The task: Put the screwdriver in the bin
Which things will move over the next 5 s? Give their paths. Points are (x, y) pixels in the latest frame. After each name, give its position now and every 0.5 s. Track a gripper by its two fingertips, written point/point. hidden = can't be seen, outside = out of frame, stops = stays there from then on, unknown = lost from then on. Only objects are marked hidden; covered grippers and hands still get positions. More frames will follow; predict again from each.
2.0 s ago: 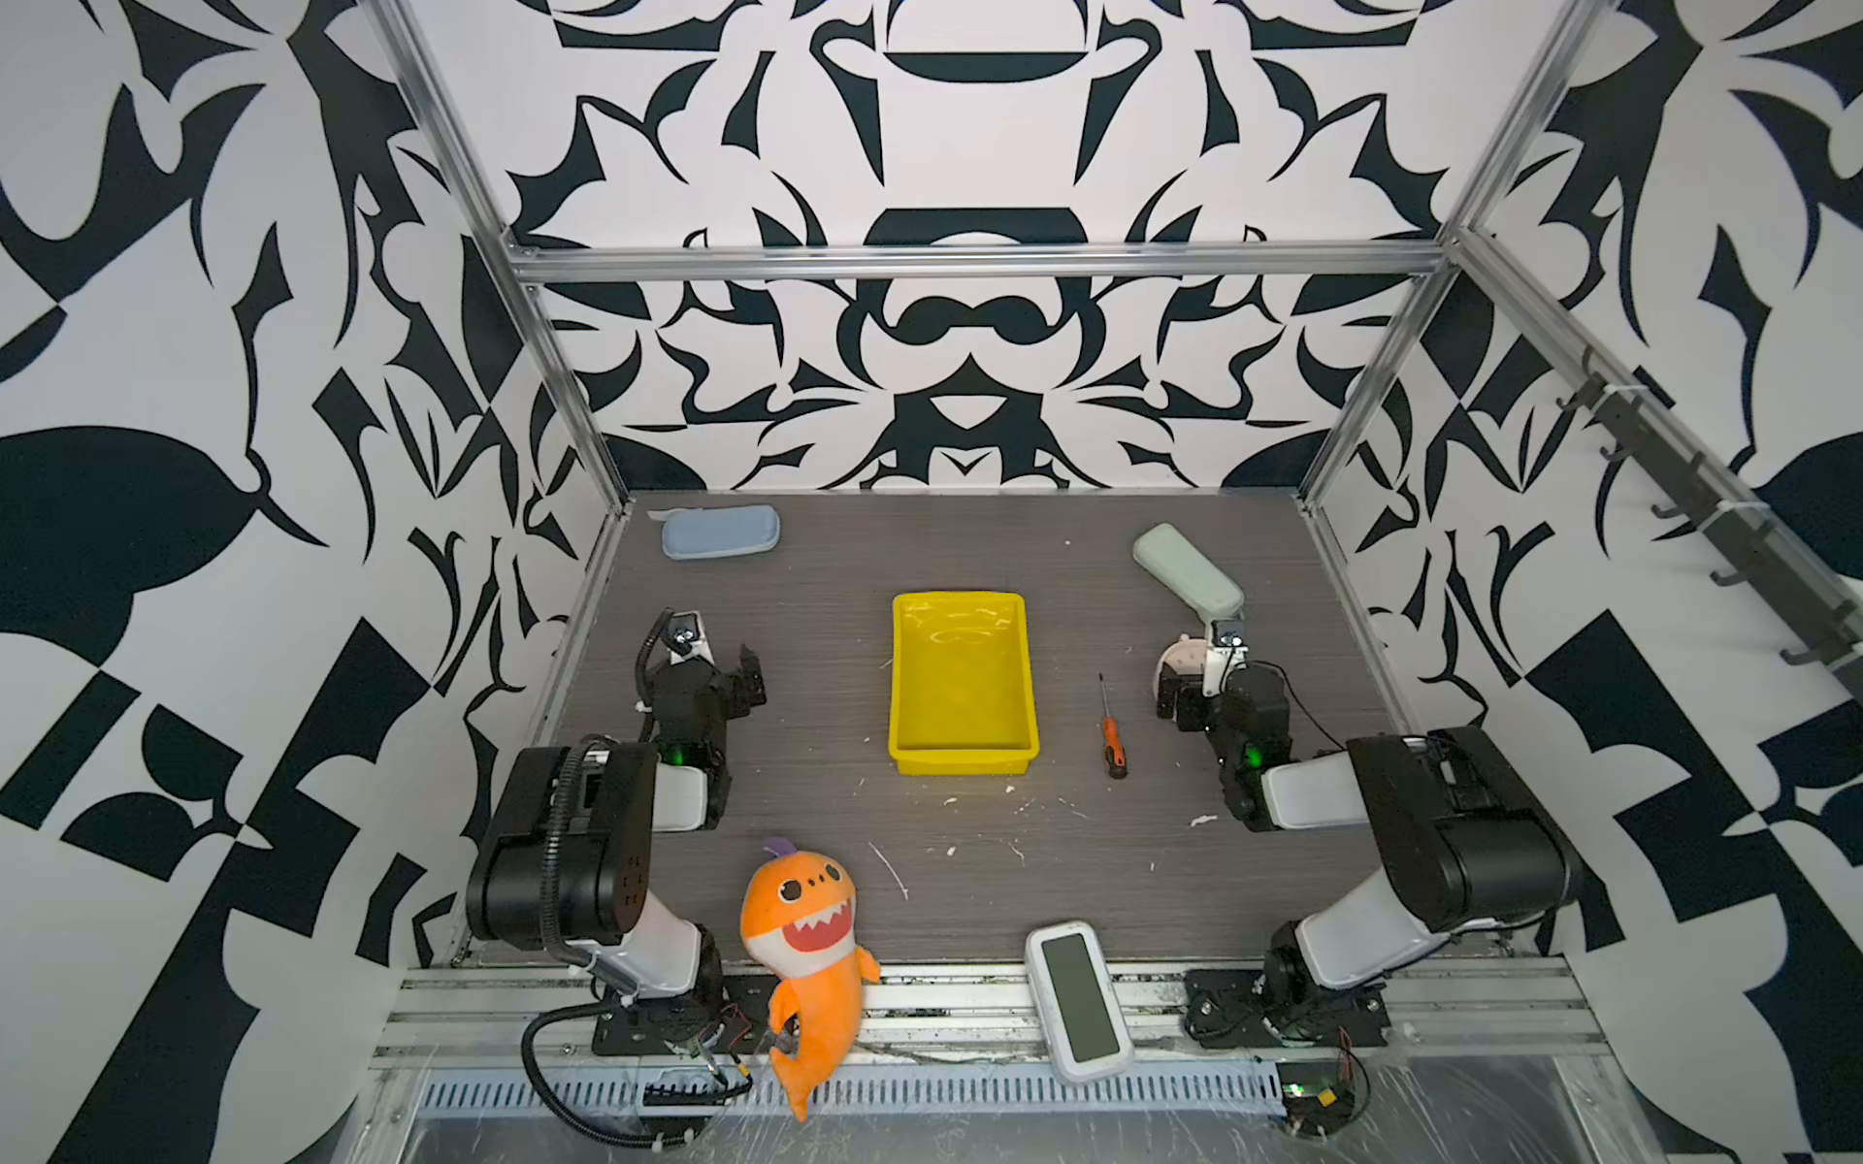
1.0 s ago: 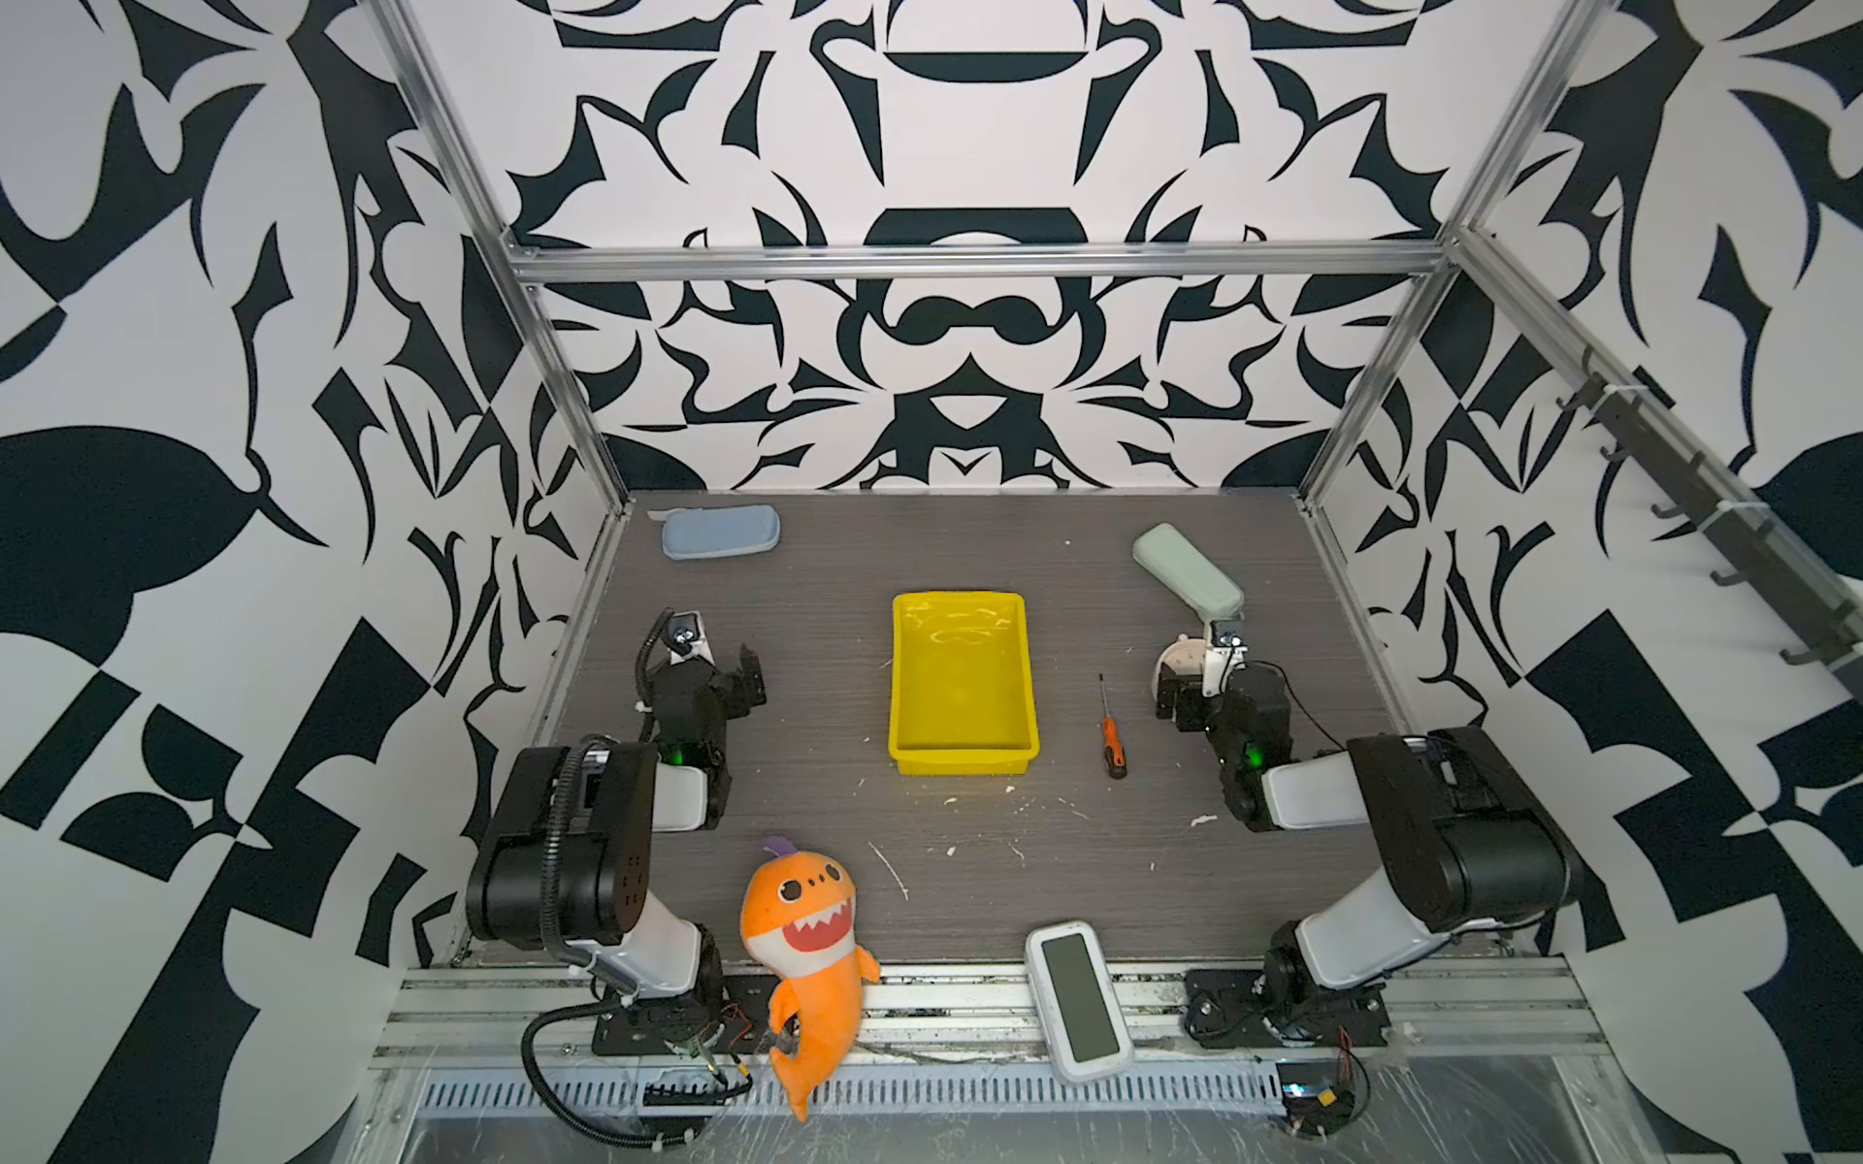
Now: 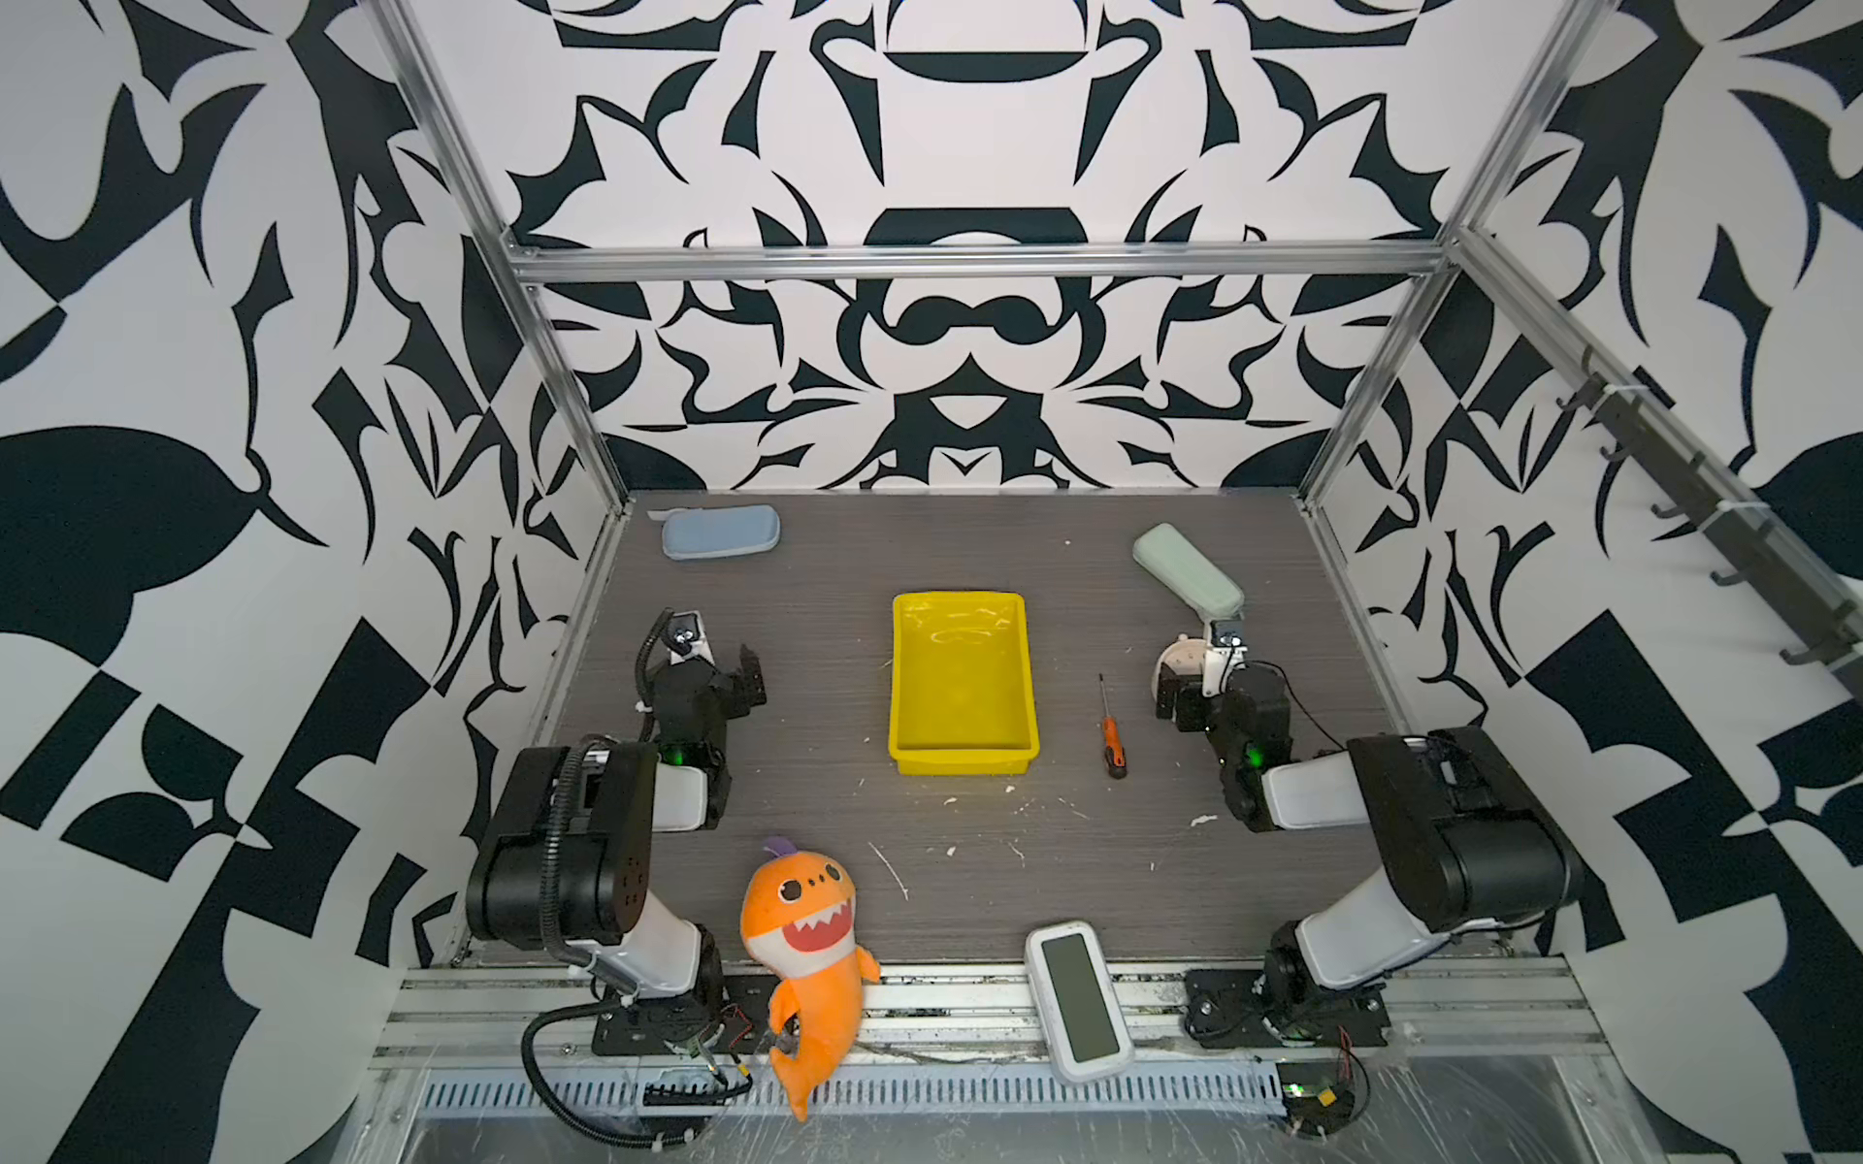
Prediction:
left gripper: (693, 643)/(745, 646) (693, 643)/(745, 646) (693, 643)/(745, 646) (693, 643)/(745, 646) (700, 622)/(755, 625) (712, 589)/(765, 593) (716, 579)/(757, 585) (768, 647)/(809, 645) (771, 643)/(812, 643) (766, 644)/(805, 638) (759, 648)/(797, 640)
right gripper: (1164, 663)/(1211, 663) (1164, 663)/(1211, 663) (1164, 663)/(1212, 663) (1170, 666)/(1221, 666) (1193, 647)/(1247, 647) (1230, 633)/(1285, 638) (1272, 666)/(1319, 684) (1283, 685)/(1327, 695) (1158, 688)/(1193, 690) (1101, 704)/(1135, 702) (1095, 727)/(1132, 729)

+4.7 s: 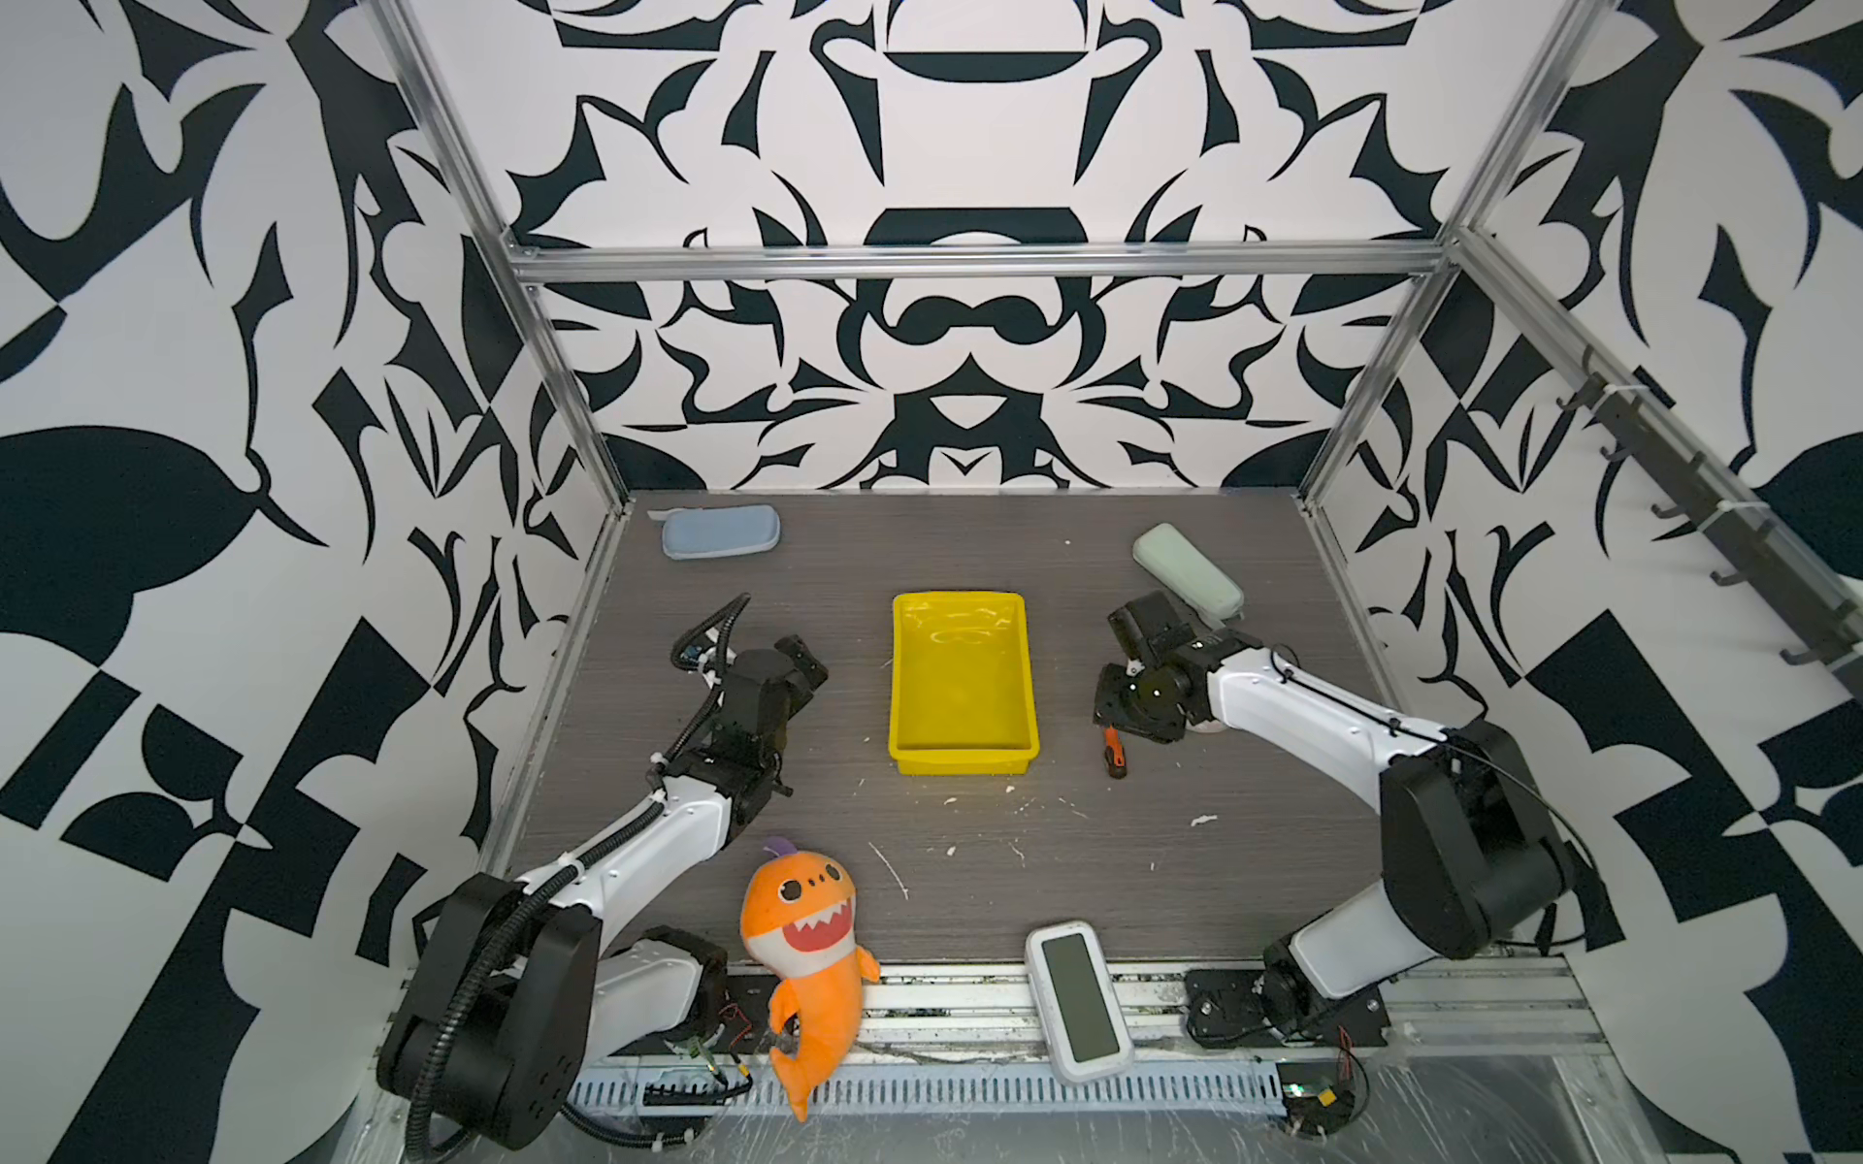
orange-handled screwdriver: (1112, 733) (1112, 733) hidden hidden hidden hidden hidden (943, 687) stops
right gripper: (1097, 710)/(1132, 710) (1093, 739)/(1132, 741) (1094, 765)/(1112, 765) (1066, 672)/(1080, 672) (978, 687)/(993, 687) (927, 691)/(942, 691) (919, 704)/(935, 702) (925, 690)/(953, 687) (998, 691)/(1035, 683) (1115, 719)/(1155, 701) (1150, 687)/(1196, 681)

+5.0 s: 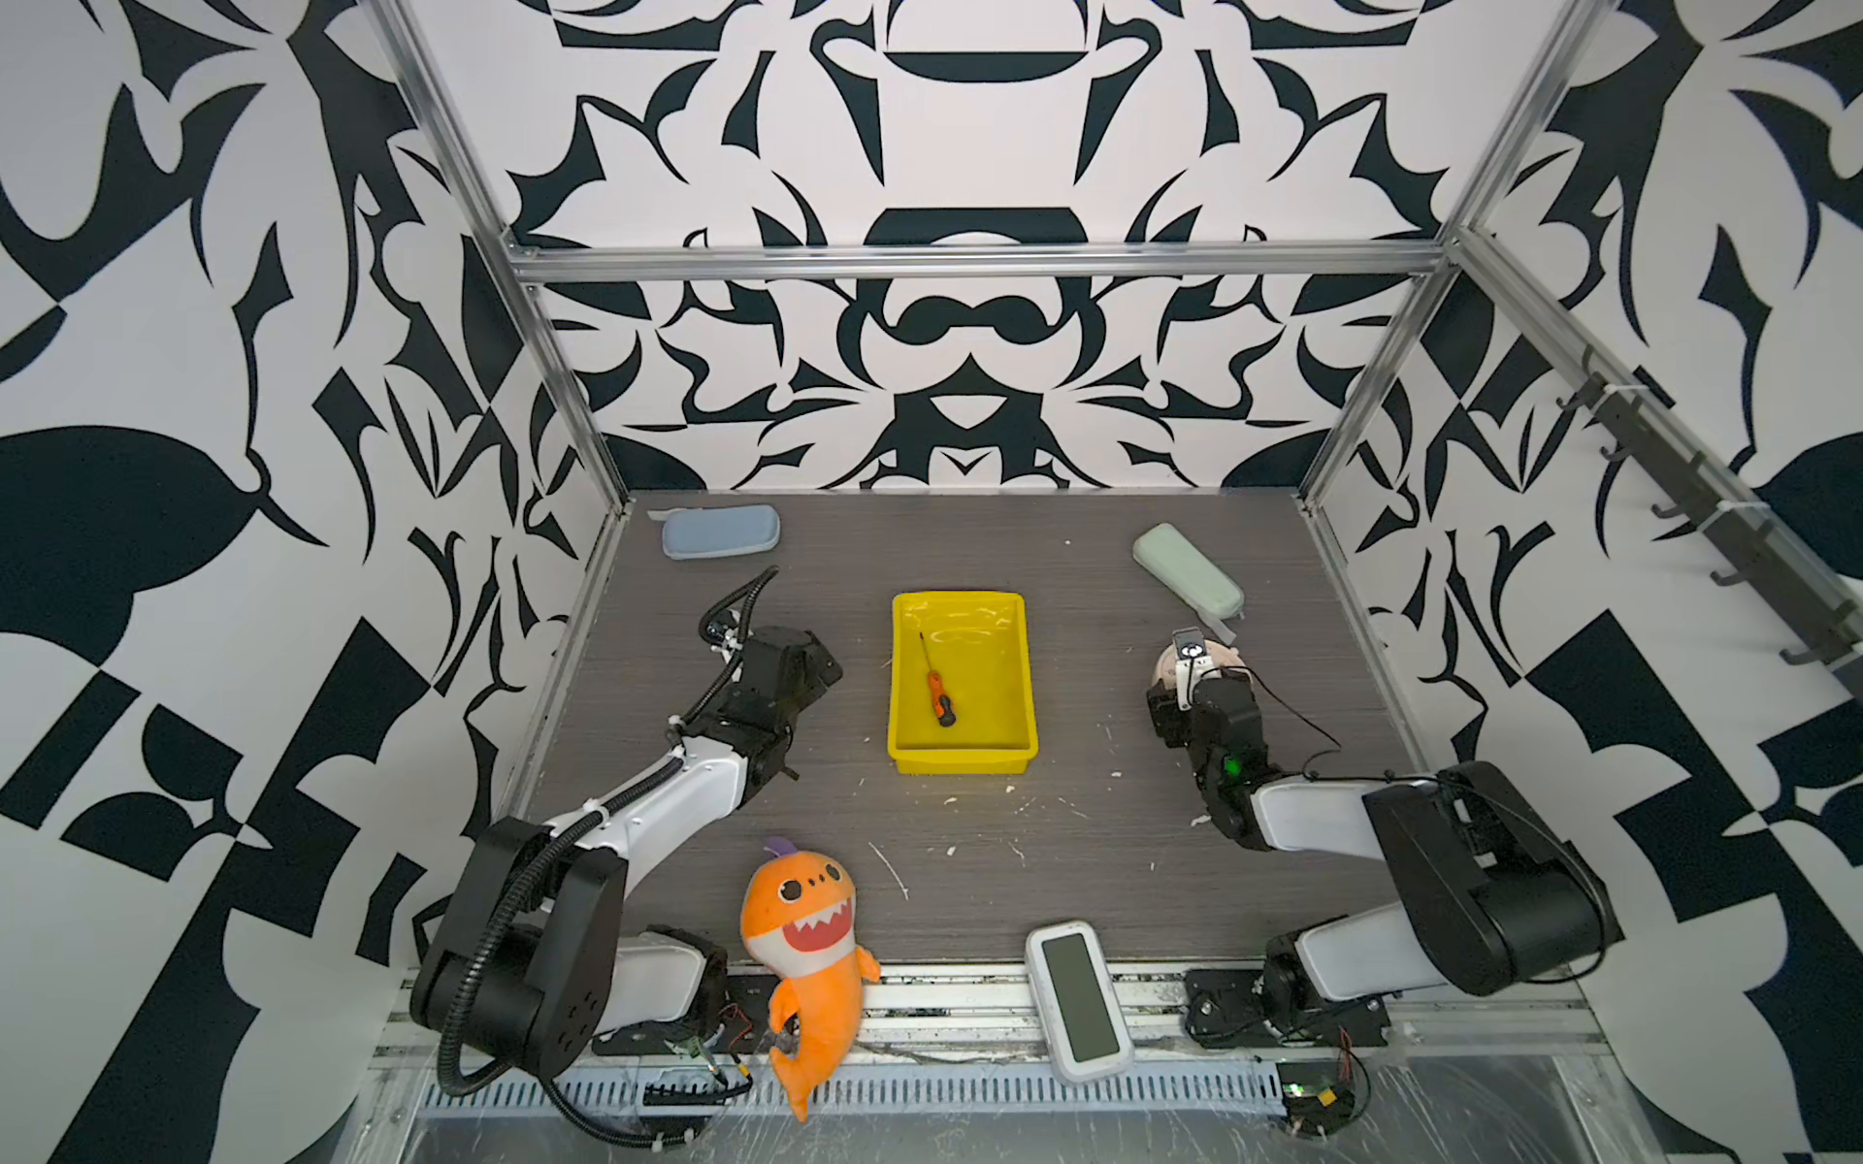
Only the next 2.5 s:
left gripper: (777, 634)/(815, 634) (783, 634)/(821, 637) (774, 617)/(827, 617) (736, 630)/(789, 629) (698, 644)/(751, 642) (675, 652)/(728, 649)

